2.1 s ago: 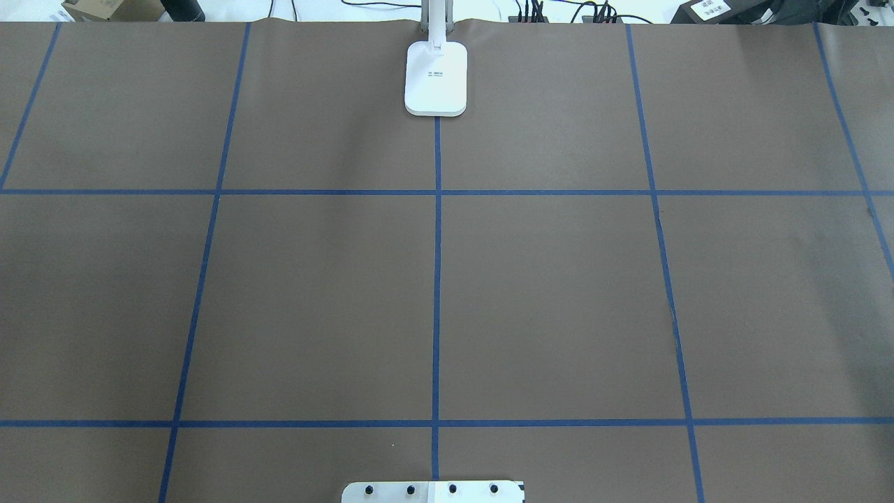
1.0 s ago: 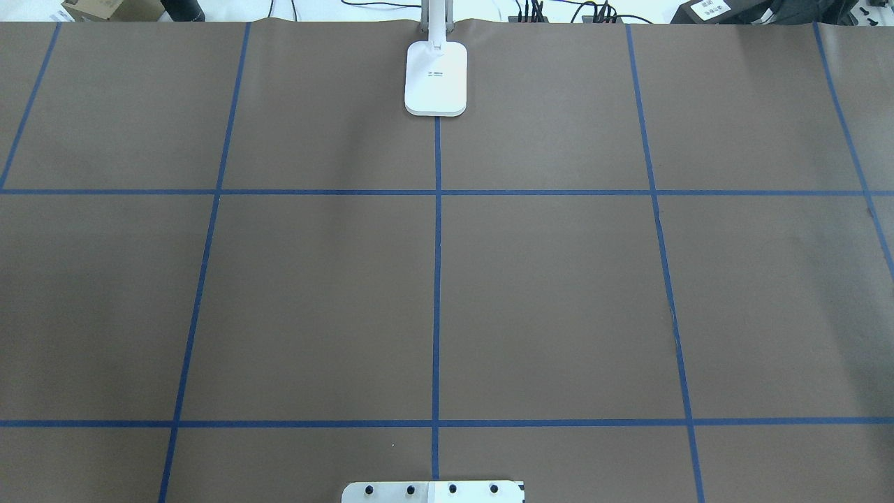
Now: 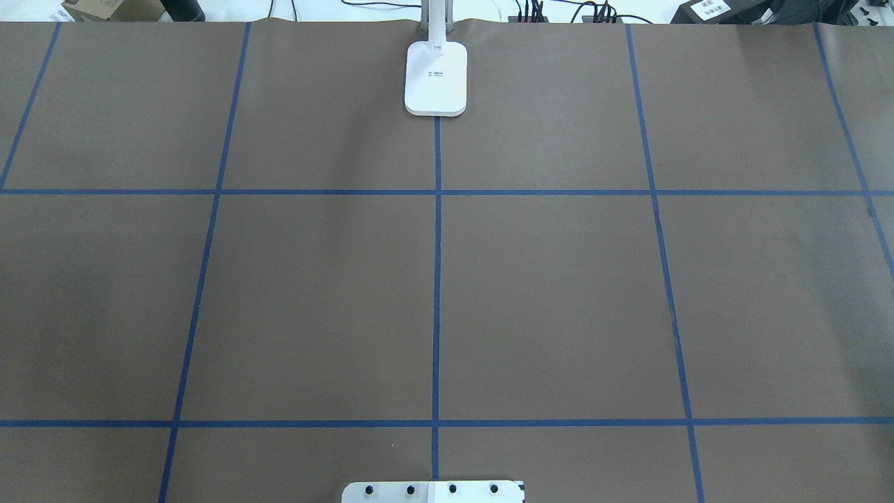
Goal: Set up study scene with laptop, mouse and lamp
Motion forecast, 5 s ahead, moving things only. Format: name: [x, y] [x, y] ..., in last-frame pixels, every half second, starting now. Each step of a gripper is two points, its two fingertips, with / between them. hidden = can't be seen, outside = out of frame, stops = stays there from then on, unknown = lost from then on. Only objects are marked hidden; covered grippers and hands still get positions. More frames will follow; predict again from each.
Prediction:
grey open laptop: hidden hidden hidden hidden hidden [126, 212] [261, 187] [374, 164] [423, 185] [434, 198] [436, 198]
robot's left gripper: outside outside outside outside outside outside [207, 84]/[209, 81] [346, 66]/[346, 62] [414, 101]/[414, 98] [430, 109]/[430, 106] [431, 108]/[431, 105]

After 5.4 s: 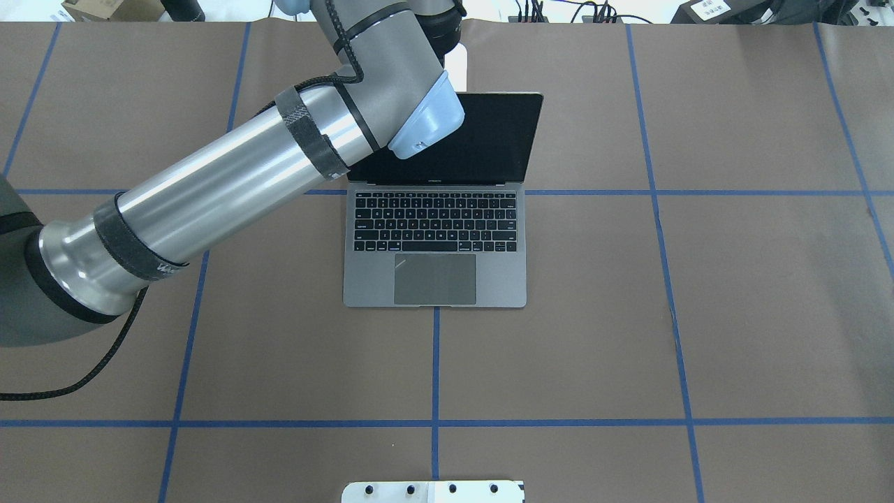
robot's left gripper: [430, 108]/[430, 106] [425, 110]/[425, 107] [418, 109]/[418, 105] [412, 125]/[415, 90] [361, 153]/[368, 112] [251, 185]/[277, 142] [107, 166]/[163, 138] outside/[45, 178] outside outside outside

